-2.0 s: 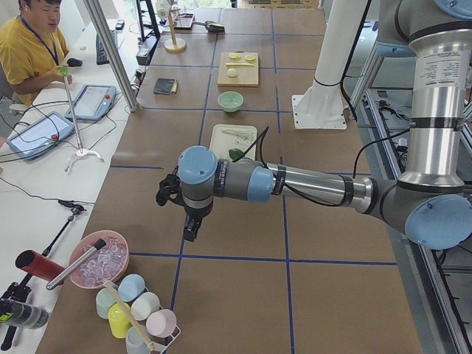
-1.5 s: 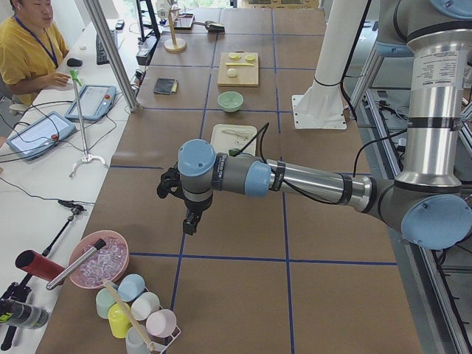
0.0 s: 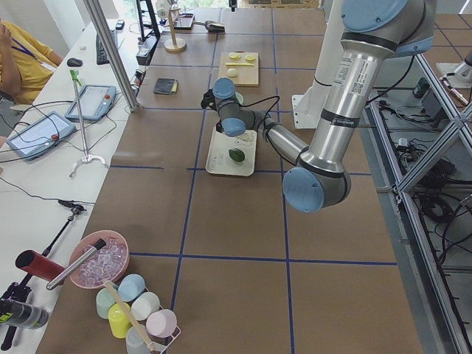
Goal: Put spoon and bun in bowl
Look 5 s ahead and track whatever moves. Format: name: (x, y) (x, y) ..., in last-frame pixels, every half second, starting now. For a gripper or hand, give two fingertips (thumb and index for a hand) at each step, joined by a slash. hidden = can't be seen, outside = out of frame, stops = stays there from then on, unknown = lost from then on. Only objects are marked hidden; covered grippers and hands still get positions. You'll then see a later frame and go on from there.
white spoon: hidden hidden hidden (237, 133) (239, 132) (241, 129) (237, 114) (232, 100) (230, 98) (227, 98) (225, 97)
hand on the left: outside outside outside outside outside (20, 32)/(15, 32) outside outside outside outside (7, 11)/(2, 7)
robot's left gripper: (223, 131)/(232, 116) (227, 137)/(235, 125) (225, 138)/(233, 128) (226, 137)/(233, 130) (229, 138)/(234, 133) (232, 133)/(233, 132) (225, 115)/(226, 115) (225, 97)/(226, 96) (228, 93)/(229, 92) (224, 93)/(227, 87) (220, 96)/(226, 87)
robot's right gripper: (235, 14)/(233, 10) (235, 17)/(233, 13) (235, 18)/(233, 14) (236, 19)/(234, 15) (236, 19)/(234, 15) (236, 19)/(234, 15) (236, 19)/(233, 15) (235, 19)/(233, 15) (235, 19)/(233, 15) (235, 19)/(233, 15) (233, 23)/(232, 19)

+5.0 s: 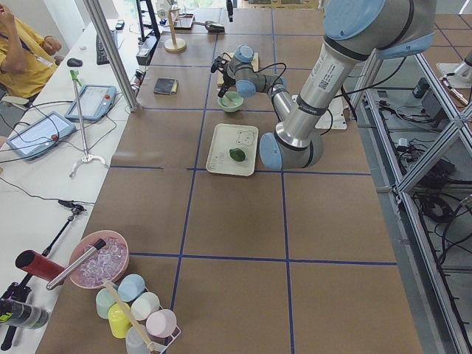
hand on the left: (7, 11)/(2, 7) (15, 18)/(11, 14) (23, 25)/(20, 21) (24, 28)/(21, 24) (24, 30)/(21, 27) (25, 32)/(23, 29) (32, 35)/(34, 34) (37, 39)/(41, 37) (41, 41)/(47, 41) stops
hand on the right: (54, 45)/(58, 49) (59, 42)/(64, 42) (65, 38)/(69, 36) (61, 39)/(65, 36) (55, 40)/(58, 37) (49, 41)/(52, 38) (46, 43)/(49, 38) (46, 42)/(47, 37) (46, 41)/(46, 36) (48, 44)/(47, 39) (49, 46)/(49, 41)
robot's left gripper: (220, 97)/(225, 88) (208, 110)/(217, 102) (205, 117)/(214, 109) (205, 119)/(214, 111) (205, 119)/(214, 111) (205, 118)/(214, 110) (200, 124)/(210, 117) (198, 132)/(209, 125) (198, 133)/(209, 126) (198, 134)/(209, 126) (190, 146)/(203, 139)
robot's right gripper: (233, 25)/(232, 20) (231, 53)/(232, 47) (233, 70)/(235, 63) (234, 76)/(237, 67) (233, 77)/(235, 69) (232, 74)/(232, 72) (229, 77)/(229, 76) (236, 88)/(237, 87) (233, 97)/(234, 96) (231, 98)/(234, 93) (228, 80)/(232, 74)

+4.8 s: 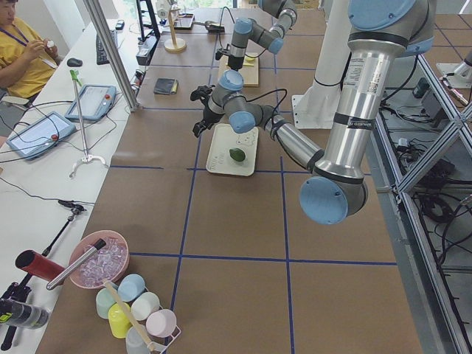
robot's left gripper: (196, 137)/(207, 130) (183, 162)/(198, 153) (173, 204)/(189, 190) (185, 226)/(200, 204) (193, 234)/(207, 211) (206, 246)/(217, 221) (211, 250)/(221, 224) (205, 248)/(215, 223) (201, 245)/(212, 221) stops
robot's right gripper: (229, 92)/(232, 87) (227, 63)/(231, 57) (231, 27)/(232, 21) (239, 8)/(237, 2) (239, 8)/(237, 2) (240, 12)/(237, 6) (240, 14)/(238, 8) (240, 14)/(238, 8) (237, 15)/(237, 9) stops

